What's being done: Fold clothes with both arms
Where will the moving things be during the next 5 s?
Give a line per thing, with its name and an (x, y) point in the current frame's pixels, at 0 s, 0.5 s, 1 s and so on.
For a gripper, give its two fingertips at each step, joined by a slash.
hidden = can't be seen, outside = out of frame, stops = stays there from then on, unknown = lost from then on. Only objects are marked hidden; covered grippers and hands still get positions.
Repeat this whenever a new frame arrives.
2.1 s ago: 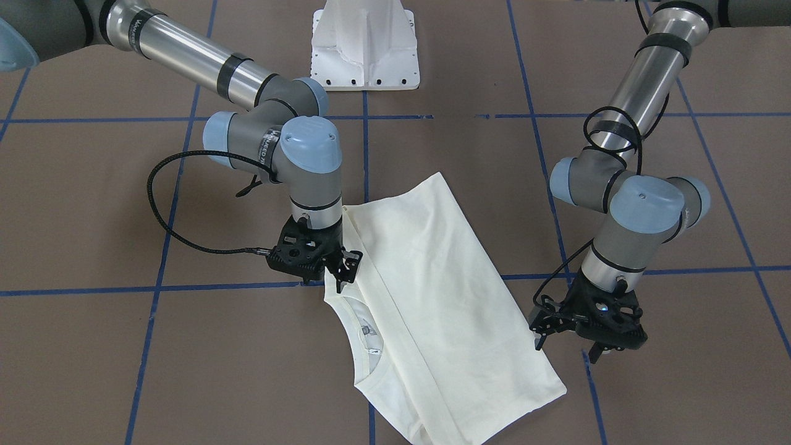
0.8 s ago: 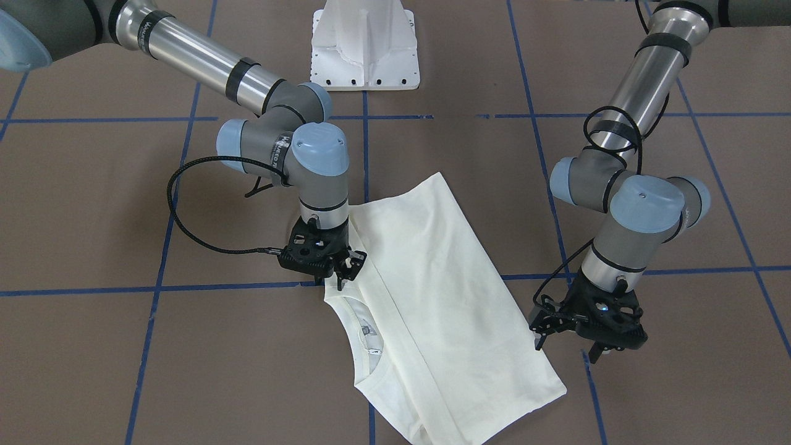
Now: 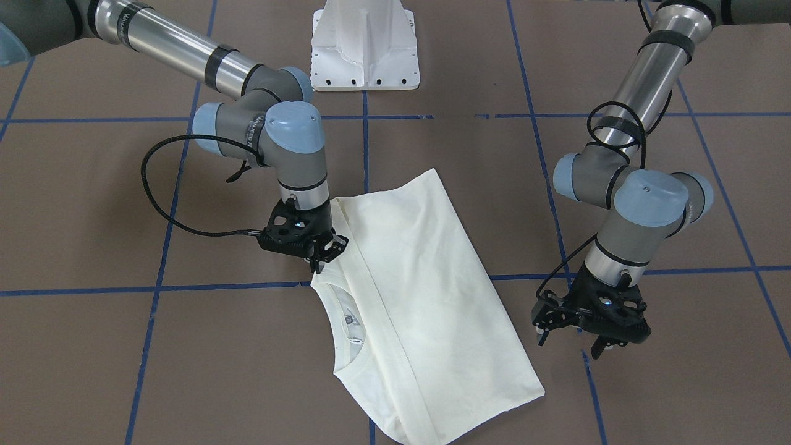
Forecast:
white T-shirt: (421, 309) (404, 300) (386, 290) (369, 281) (368, 281) (368, 281) (368, 281) (368, 281) (364, 275) (361, 271) (359, 269)
robot's left gripper: (591, 356)/(541, 343) (591, 355)/(540, 342) (590, 355)/(540, 342) (590, 355)/(540, 342) (589, 352)/(539, 339) (584, 346)/(535, 334) (584, 345)/(534, 332) (582, 344)/(533, 331) (580, 343)/(531, 330) stops
robot's right gripper: (319, 271)/(318, 271) (288, 223)/(286, 223) (298, 204)/(278, 203) (329, 154)/(287, 162) (322, 154)/(301, 160) (318, 159)/(303, 165) (313, 161)/(312, 161) (311, 163)/(311, 163) (296, 158)/(295, 158) (294, 145)/(293, 145) (296, 147)/(289, 146)

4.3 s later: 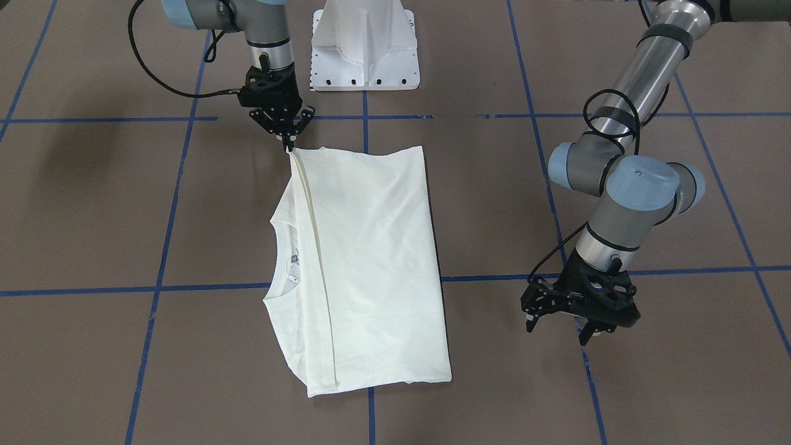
robot's left gripper: (578, 342)/(529, 329) (576, 341)/(528, 328) (574, 340)/(526, 327) (574, 340)/(525, 327) (576, 338)/(528, 325) (576, 337)/(528, 325) (575, 337)/(527, 324) (567, 332)/(520, 320) (546, 320)/(500, 308) (493, 258)/(453, 249) (471, 186)/(437, 176)
robot's right gripper: (291, 150)/(290, 150) (295, 145)/(294, 145) (305, 147)/(282, 146) (313, 164)/(272, 168) (311, 170)/(270, 173) (298, 176)/(256, 178) (267, 188)/(224, 188) (267, 204)/(220, 205) (298, 229)/(251, 230) (303, 205)/(259, 205) (303, 180)/(263, 180)

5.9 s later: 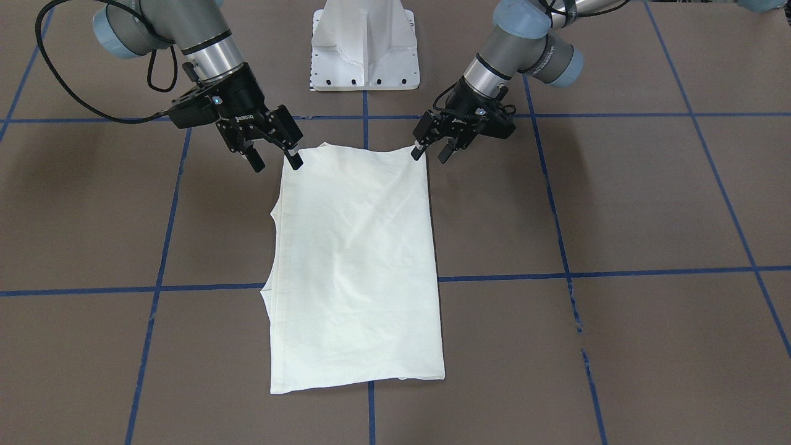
robot's left gripper: (439, 162)/(413, 159) (426, 152)/(405, 150) (424, 153)/(404, 153) (424, 153)/(404, 153) (417, 153)/(401, 153) stops
robot's right gripper: (298, 169)/(263, 171) (296, 170)/(261, 172) (296, 170)/(262, 172) (297, 169)/(262, 172) (297, 169)/(263, 171) (297, 169)/(263, 171) (297, 169)/(263, 171) (302, 170)/(271, 169) (322, 153)/(299, 145) (328, 150)/(310, 140) (335, 159)/(318, 148)

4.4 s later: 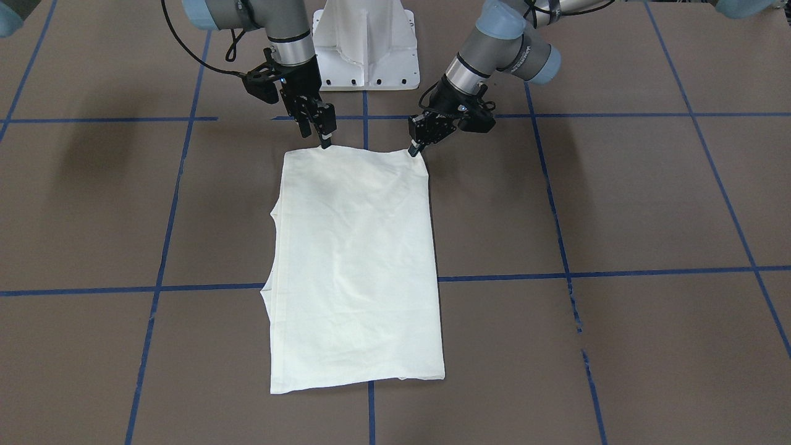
white T-shirt: (355, 267) (355, 267) (355, 267) (355, 267) (355, 267) (355, 267) (357, 247) (361, 211) stops
robot's left gripper: (412, 157)/(411, 157) (412, 156)/(411, 156) (412, 156)/(411, 156) (412, 156)/(411, 156) (412, 156)/(411, 156) (411, 155)/(410, 155) (407, 140)/(406, 140) (410, 83)/(409, 83) (418, 66)/(417, 66) (424, 121)/(423, 121) (436, 178)/(435, 178)
robot's right gripper: (327, 148)/(308, 138) (335, 158)/(317, 147) (335, 161)/(317, 150) (336, 163)/(319, 152) (336, 164)/(322, 155) (330, 162)/(329, 161) (330, 157)/(329, 156) (327, 93)/(326, 92) (321, 81)/(320, 81) (321, 133)/(320, 132) (330, 186)/(329, 186)

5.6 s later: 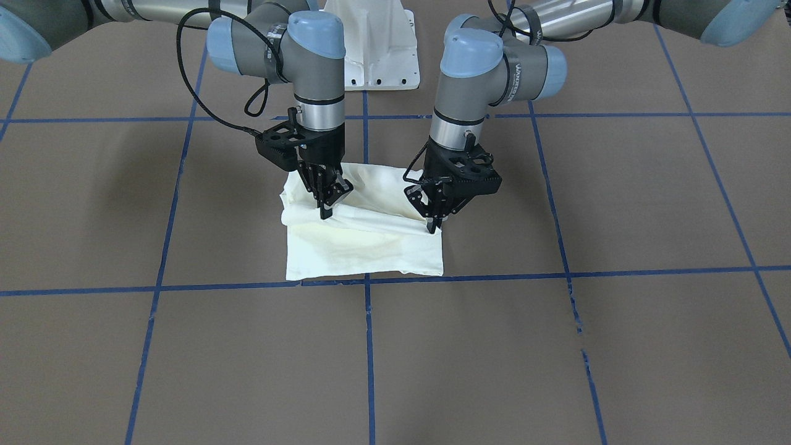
robot's left gripper: (433, 232)/(432, 232) (428, 240)/(427, 240) (425, 242)/(424, 243) (429, 246)/(418, 247) (444, 228)/(402, 225) stops
robot's right gripper: (326, 218)/(324, 217) (323, 227)/(322, 226) (323, 236)/(321, 235) (329, 245)/(318, 238) (352, 235)/(313, 221) (358, 236)/(317, 226) (339, 261)/(296, 250) (329, 284)/(285, 271) (348, 268)/(310, 256) (336, 267)/(310, 259) (324, 267)/(323, 266)

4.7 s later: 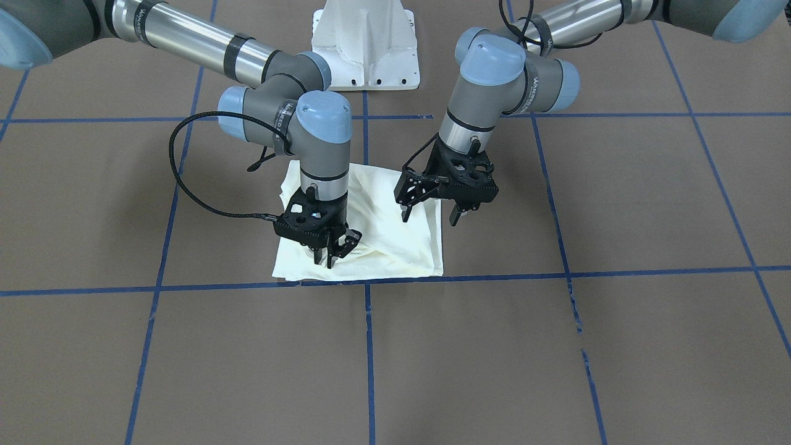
robot's left gripper: (449, 224)/(405, 220) (449, 224)/(405, 219) (453, 220)/(409, 216) (447, 213)/(405, 207) (426, 201)/(389, 191) (415, 202)/(381, 188) (413, 202)/(383, 189) (414, 201)/(412, 201) (430, 197)/(429, 197) (433, 188)/(424, 184) (431, 167)/(399, 152)
robot's right gripper: (332, 267)/(317, 262) (321, 269)/(321, 269) (306, 281)/(305, 280) (321, 284)/(293, 276) (326, 282)/(279, 270) stops

